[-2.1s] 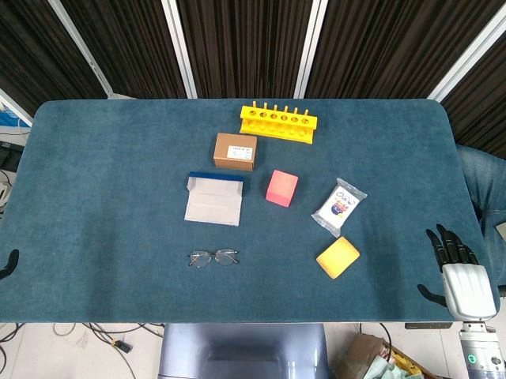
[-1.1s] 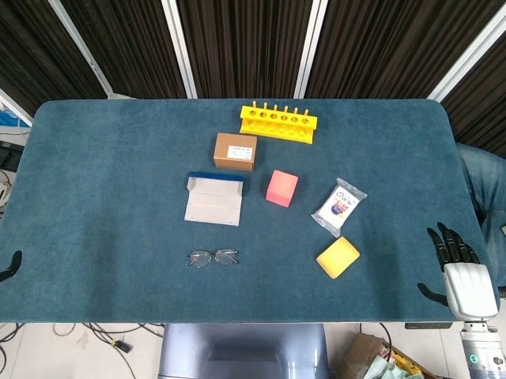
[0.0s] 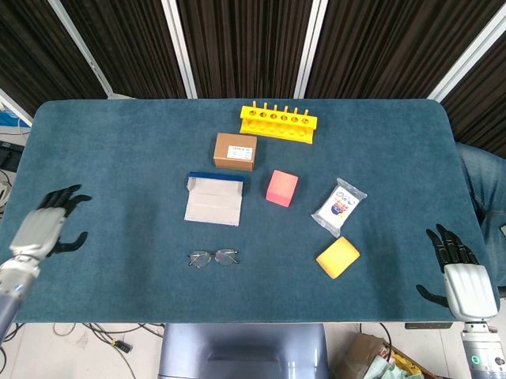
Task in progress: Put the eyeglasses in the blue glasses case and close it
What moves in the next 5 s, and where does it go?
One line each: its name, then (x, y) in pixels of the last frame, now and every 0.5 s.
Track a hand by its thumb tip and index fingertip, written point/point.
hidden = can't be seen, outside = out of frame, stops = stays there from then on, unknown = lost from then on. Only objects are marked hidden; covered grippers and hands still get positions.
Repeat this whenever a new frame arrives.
left robot hand: (85, 234)/(90, 198) (145, 223)/(152, 202) (179, 238)/(185, 224) (193, 252)/(199, 240) (201, 258)/(206, 243) (206, 262)/(211, 247) (212, 259)/(214, 249) (211, 258)/(213, 250) stops

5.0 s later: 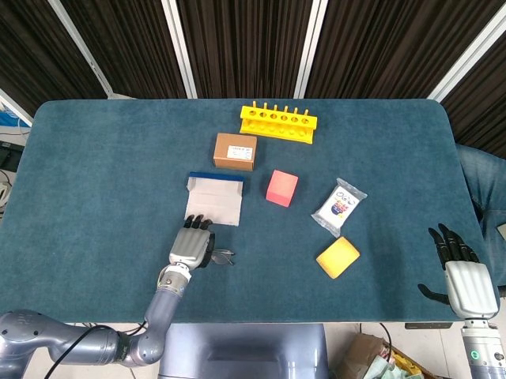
wire-framed eyeglasses: (210, 256) (210, 253) (206, 253) (203, 246) (202, 223) (205, 209) (212, 202) (212, 198) (213, 197) stops
left robot hand: (210, 254)/(212, 249) (209, 253)/(210, 247) (206, 250)/(209, 245) (203, 243)/(205, 238) (203, 220)/(205, 215) (205, 206)/(205, 201) (212, 200)/(212, 194) (212, 196)/(212, 191) (213, 194)/(213, 189) stops

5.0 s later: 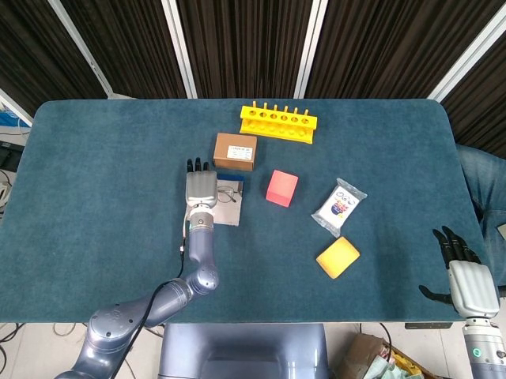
left robot hand: (213, 193)/(213, 186) (214, 194)/(216, 175) (209, 198)/(213, 168) (205, 206)/(211, 177) (202, 218)/(209, 188) (204, 219)/(211, 190) (205, 218)/(211, 189) (206, 218)/(213, 189) (206, 217)/(213, 187) (206, 212)/(213, 184) (205, 208)/(210, 181)

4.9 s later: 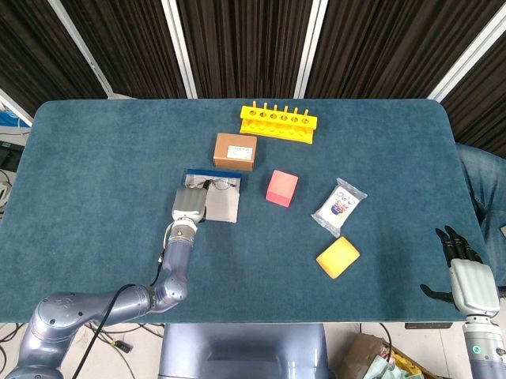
left robot hand: (205, 208)/(210, 181) (206, 208)/(212, 181) (206, 211)/(213, 181) (200, 225)/(208, 192) (200, 227)/(210, 195) (205, 225)/(216, 197) (207, 221)/(217, 194) (207, 220)/(217, 193) (208, 218)/(218, 193) (208, 216)/(218, 192) (208, 212)/(217, 190)

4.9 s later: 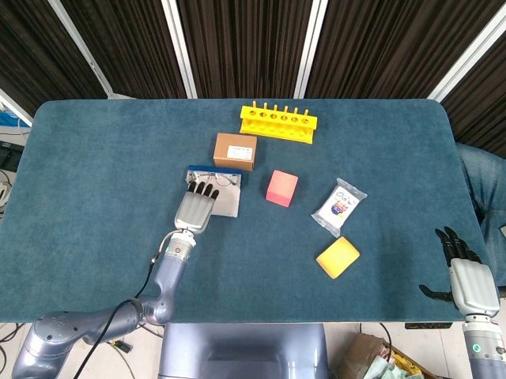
wire-framed eyeglasses: (213, 179) (213, 176) (214, 175) (214, 174) (214, 175) (209, 183) (196, 199) (197, 200) (200, 199) hidden hidden
blue glasses case: (213, 191) (214, 186) (214, 182) (214, 181) (214, 181) (208, 187) (194, 201) (197, 203) (200, 201) stops
left robot hand: (208, 213)/(217, 191) (209, 208)/(217, 188) (209, 202)/(217, 182) (206, 200)/(213, 182) (204, 199)/(211, 182) (194, 200)/(200, 186) (179, 207)/(183, 192) (187, 209)/(191, 195) (190, 205)/(195, 188) (189, 199)/(194, 180) (189, 196)/(195, 177)

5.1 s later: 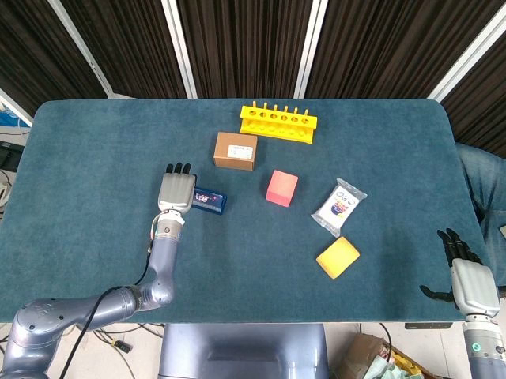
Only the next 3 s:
left robot hand: (190, 196)/(195, 177) (191, 193)/(195, 174) (191, 192)/(194, 169) (189, 192)/(192, 161) (185, 192)/(191, 154) (126, 214)/(131, 170) (91, 248)/(95, 201)
right robot hand: (421, 287)/(439, 231) (421, 287)/(438, 231) (421, 287)/(438, 231) (421, 287)/(438, 231) (420, 286)/(437, 230) (419, 283)/(435, 227) (411, 279)/(423, 224)

